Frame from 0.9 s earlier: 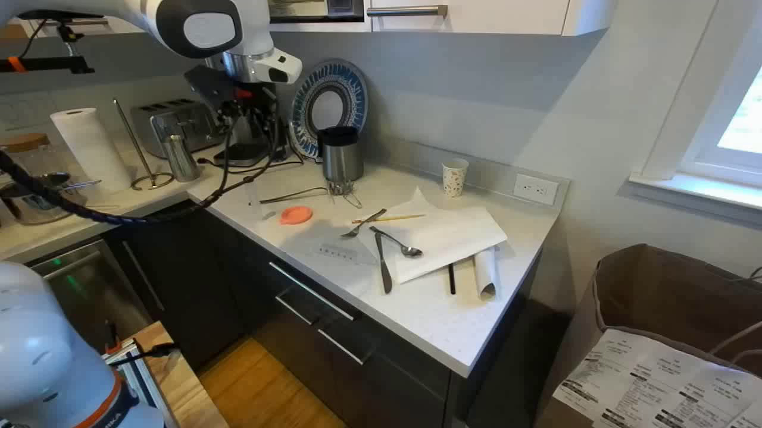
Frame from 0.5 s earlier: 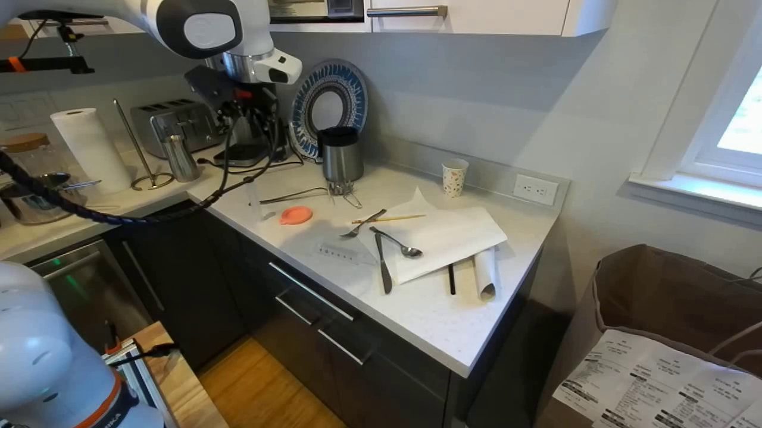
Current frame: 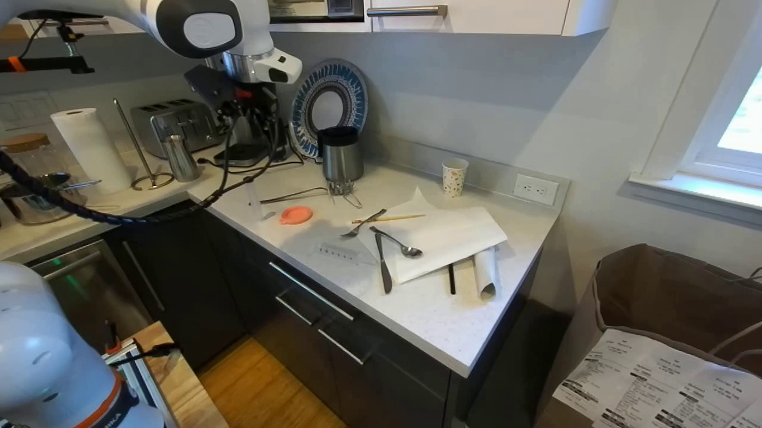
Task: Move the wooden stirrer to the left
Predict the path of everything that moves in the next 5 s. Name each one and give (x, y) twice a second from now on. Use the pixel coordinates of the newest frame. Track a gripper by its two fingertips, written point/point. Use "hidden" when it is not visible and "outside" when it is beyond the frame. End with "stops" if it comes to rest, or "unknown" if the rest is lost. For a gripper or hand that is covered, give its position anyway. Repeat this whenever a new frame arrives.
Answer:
gripper: (278, 158)/(259, 139) (285, 164)/(267, 145) (314, 197)/(299, 177) (347, 210)/(337, 192) (362, 214)/(356, 198) (370, 214)/(364, 197) (373, 215)/(369, 198) (378, 227)/(375, 211) (386, 230)/(383, 218) stops

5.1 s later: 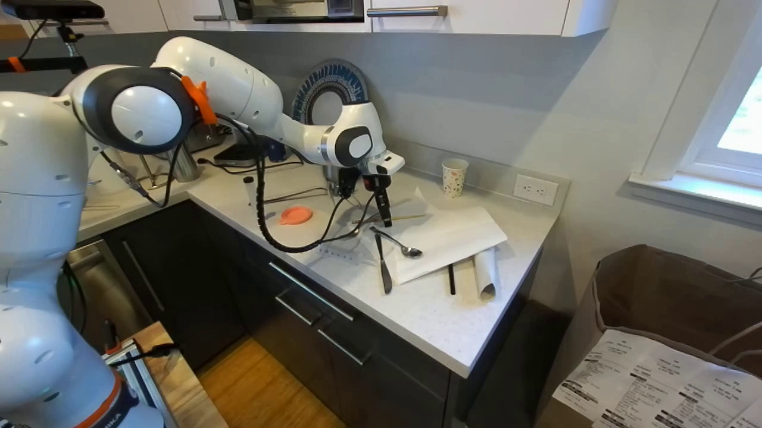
wooden stirrer: (388, 219) (393, 220) (399, 219) (406, 217) (406, 212) (386, 199) (381, 203) (381, 210) (375, 210) stops
gripper: (389, 225)/(387, 218) (390, 221)/(389, 220) (404, 220)/(404, 218) (416, 215)/(416, 214) (410, 208)/(410, 207) (388, 199)/(387, 198) (382, 205)/(381, 204) (385, 214)/(380, 209) (390, 219)/(376, 207) stops

